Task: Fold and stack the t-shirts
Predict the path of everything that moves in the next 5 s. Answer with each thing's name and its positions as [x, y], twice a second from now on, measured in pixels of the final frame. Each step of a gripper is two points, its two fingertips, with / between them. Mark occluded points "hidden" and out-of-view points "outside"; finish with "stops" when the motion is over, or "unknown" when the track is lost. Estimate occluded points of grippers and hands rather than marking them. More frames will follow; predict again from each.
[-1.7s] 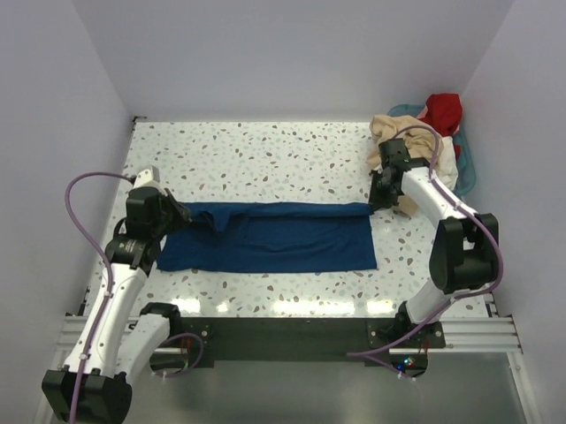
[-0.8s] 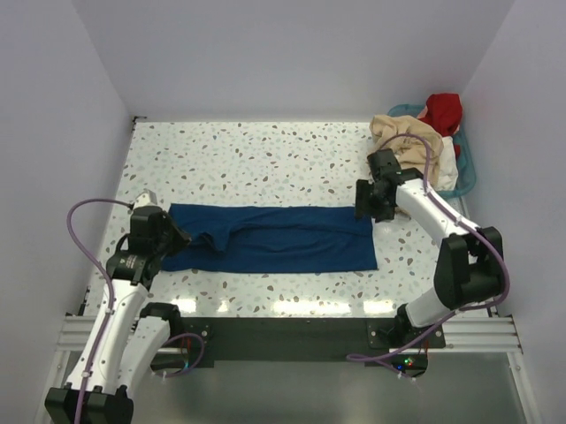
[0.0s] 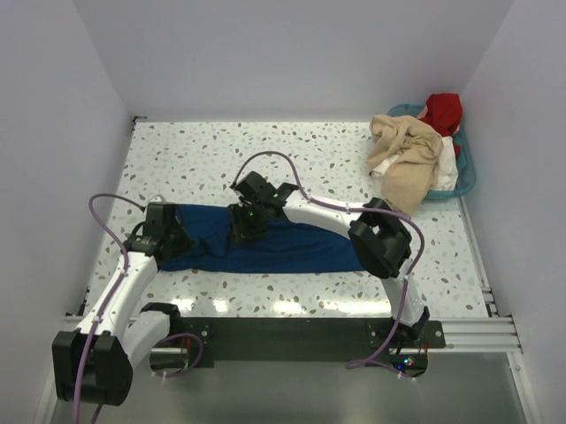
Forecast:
navy blue printed t-shirt: [268, 239] [268, 239] [268, 239] [268, 239] [267, 239] [266, 240] [266, 240] [266, 240] [267, 238] [273, 230] [279, 230]
robot's left gripper: [191, 245]/[191, 245] [192, 244]/[192, 244] [194, 246]/[194, 246] [185, 253]/[198, 242] [193, 245]/[209, 233] [193, 245]/[208, 234] [191, 244]/[207, 232] [188, 225]/[205, 212] [204, 240]/[221, 225] [213, 210]/[229, 196] [229, 183]/[246, 173]
robot's right gripper: [233, 245]/[244, 243] [221, 253]/[232, 251] [222, 254]/[223, 254] [227, 258]/[227, 258] [229, 256]/[230, 255] [241, 254]/[241, 254] [247, 256]/[257, 254] [287, 211]/[303, 211] [316, 214]/[331, 215] [320, 232]/[336, 233] [308, 256]/[324, 258]

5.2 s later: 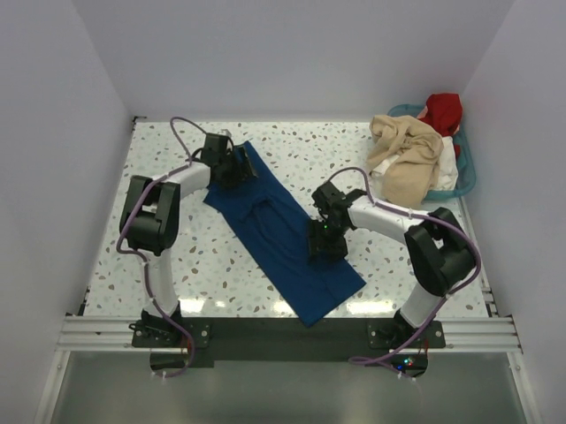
navy blue printed t-shirt: [282, 232] [282, 232] [279, 226] [273, 214] [269, 213] [269, 213] [269, 213] [269, 213] [269, 213] [269, 213] [269, 208]
robot's left gripper: [238, 183]/[257, 175] [233, 191]/[253, 182] [243, 180]/[261, 171] [256, 164]/[272, 156] [258, 155]/[275, 148] [233, 224]/[253, 218] [218, 275]/[237, 269] [221, 295]/[237, 289] [231, 297]/[241, 294] [236, 297]/[236, 297] [238, 284]/[238, 284]
robot's right gripper: [310, 262]/[327, 263] [315, 265]/[332, 264] [300, 270]/[317, 271] [278, 268]/[294, 271] [282, 269]/[299, 269] [297, 291]/[312, 291] [295, 300]/[305, 300] [298, 300]/[303, 300] [298, 300]/[303, 300] [301, 300]/[301, 300] [300, 290]/[300, 290]

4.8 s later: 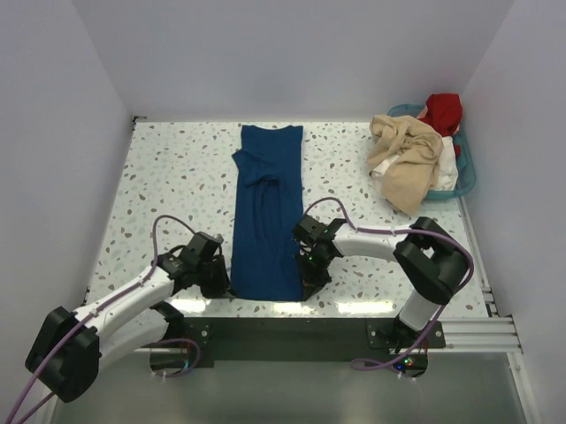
navy blue printed t-shirt: [269, 213] [269, 202] [269, 192] [269, 185] [269, 181] stops
robot's left gripper: [235, 294]/[235, 294] [242, 267]/[242, 267] [246, 231]/[246, 231] [244, 201]/[244, 201] [243, 186]/[243, 186] [232, 176]/[249, 167] [225, 207]/[242, 199] [223, 226]/[238, 219] [222, 233]/[237, 226] [228, 231]/[239, 227] [237, 230]/[237, 230]
robot's right gripper: [303, 299]/[303, 299] [296, 273]/[296, 273] [296, 238]/[296, 238] [294, 213]/[294, 213] [296, 193]/[296, 193] [287, 172]/[304, 176] [301, 207]/[317, 211] [297, 223]/[309, 226] [295, 232]/[303, 233] [299, 233]/[301, 234] [300, 234]/[300, 234]

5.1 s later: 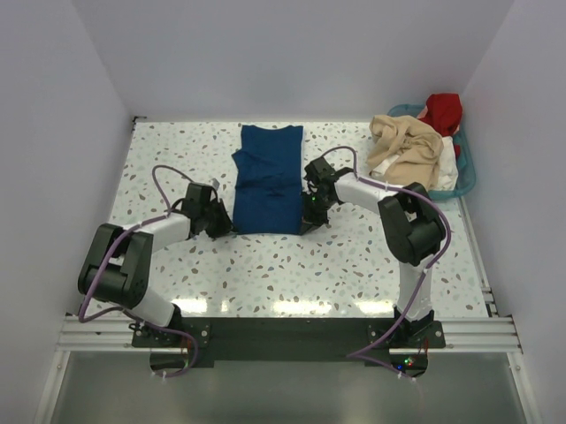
navy blue printed t-shirt: [269, 180] [271, 186] [272, 201] [276, 206] [279, 203] [279, 199] stops
robot's left gripper: [237, 230]/[237, 230] [234, 230]/[234, 230] [230, 238]/[230, 238] [233, 223]/[233, 223] [245, 192]/[245, 192] [244, 177]/[244, 177] [245, 172]/[245, 172] [233, 169]/[249, 161] [228, 198]/[245, 190] [235, 202]/[251, 194] [240, 204]/[256, 196]
robot's right gripper: [300, 233]/[300, 233] [303, 232]/[303, 232] [308, 244]/[308, 244] [313, 228]/[313, 228] [316, 192]/[316, 192] [315, 174]/[315, 174] [314, 171]/[314, 171] [301, 164]/[320, 167] [290, 190]/[301, 191] [291, 211]/[298, 211] [293, 214]/[301, 215]

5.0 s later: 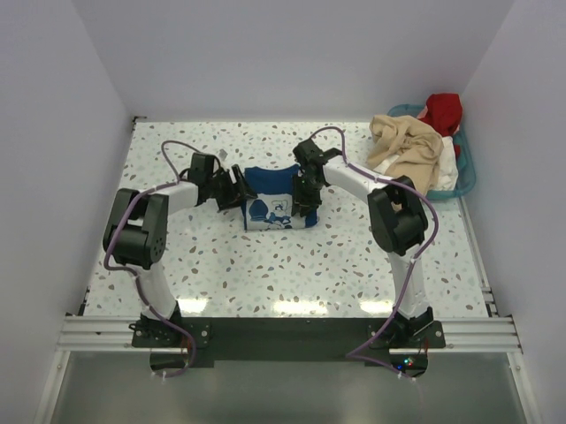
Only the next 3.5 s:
navy blue printed t-shirt: [279, 198] [280, 198] [274, 195] [218, 175] [169, 168] [159, 170] stops
robot's left gripper: [241, 204]/[256, 196] [256, 202]/[265, 197] [255, 200]/[256, 200] [197, 176]/[197, 176] [143, 168]/[146, 167] [114, 167]/[143, 158] [198, 185]/[227, 182] [217, 209]/[246, 204]
robot's right gripper: [293, 214]/[301, 215] [293, 214]/[301, 215] [288, 211]/[305, 212] [295, 206]/[312, 207] [297, 208]/[315, 208] [299, 205]/[318, 206] [308, 207]/[327, 208] [319, 207]/[339, 208]

